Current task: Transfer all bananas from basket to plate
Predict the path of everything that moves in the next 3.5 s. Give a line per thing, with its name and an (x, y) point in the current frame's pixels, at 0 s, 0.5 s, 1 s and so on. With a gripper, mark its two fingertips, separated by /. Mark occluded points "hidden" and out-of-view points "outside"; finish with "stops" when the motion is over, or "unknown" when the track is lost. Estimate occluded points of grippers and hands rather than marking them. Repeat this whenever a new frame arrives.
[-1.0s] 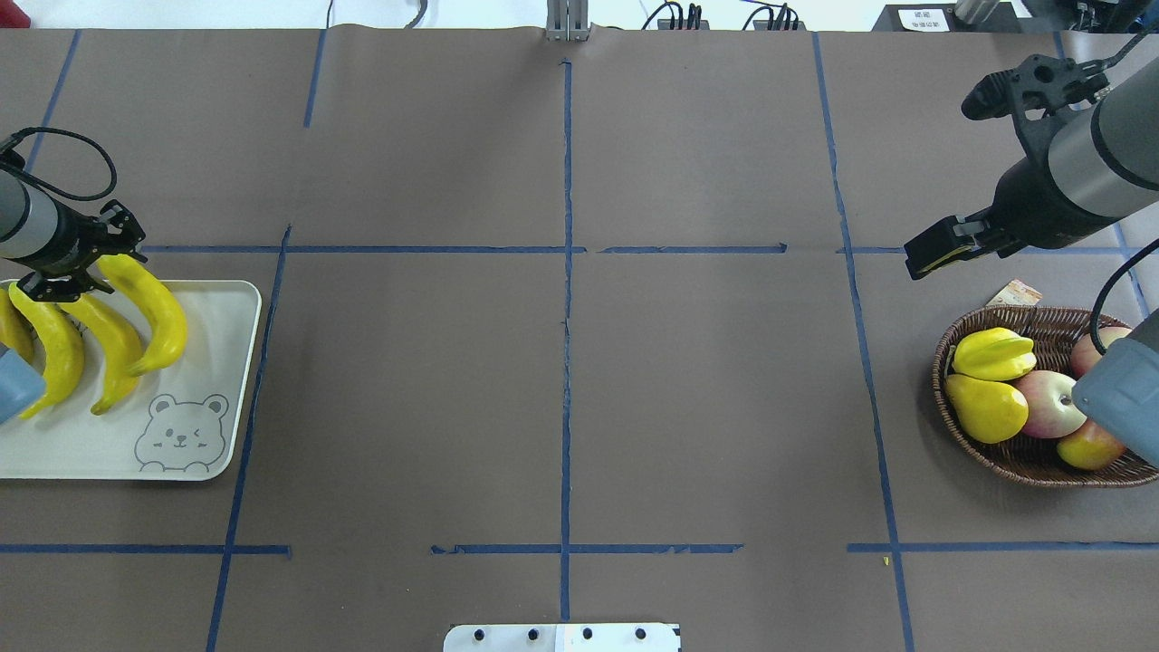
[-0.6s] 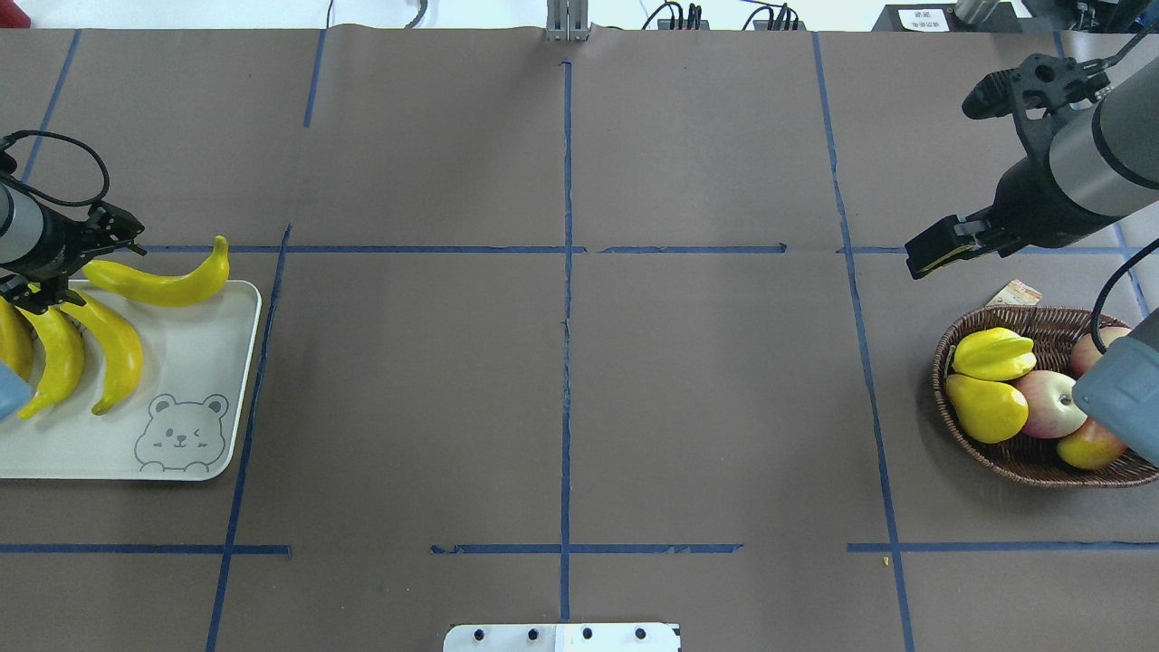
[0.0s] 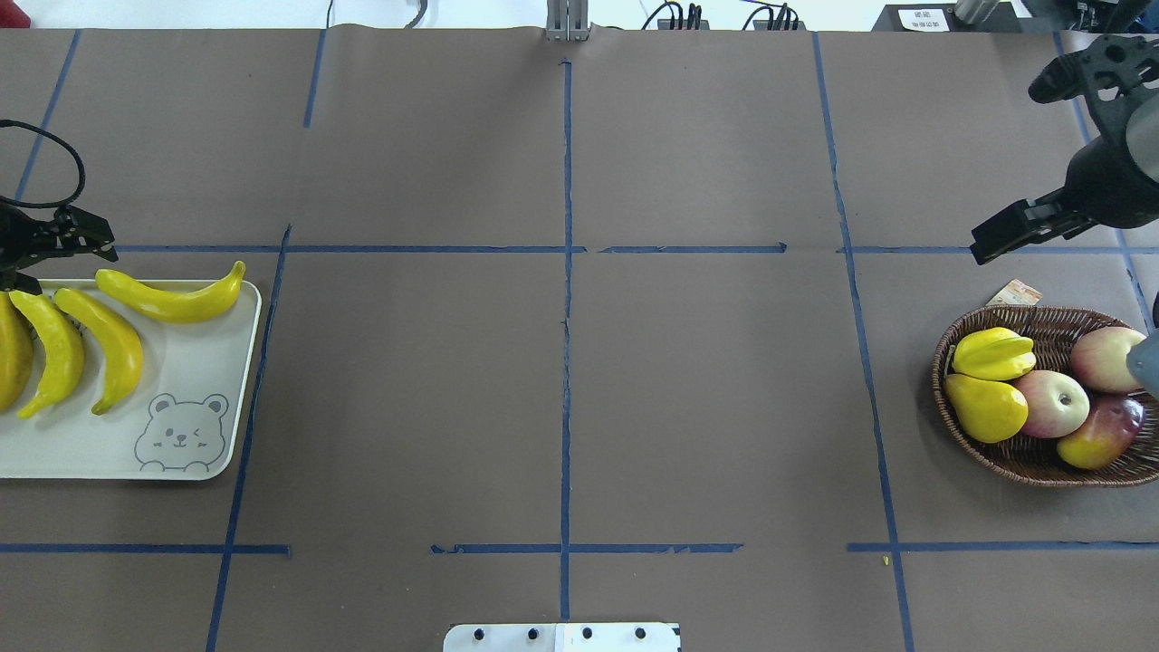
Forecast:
robot's left gripper: (38, 286)/(109, 256) outside/(20, 251) outside outside outside outside outside outside
robot's right gripper: (980, 258)/(1059, 234) (1132, 259)/outside outside outside outside outside stops

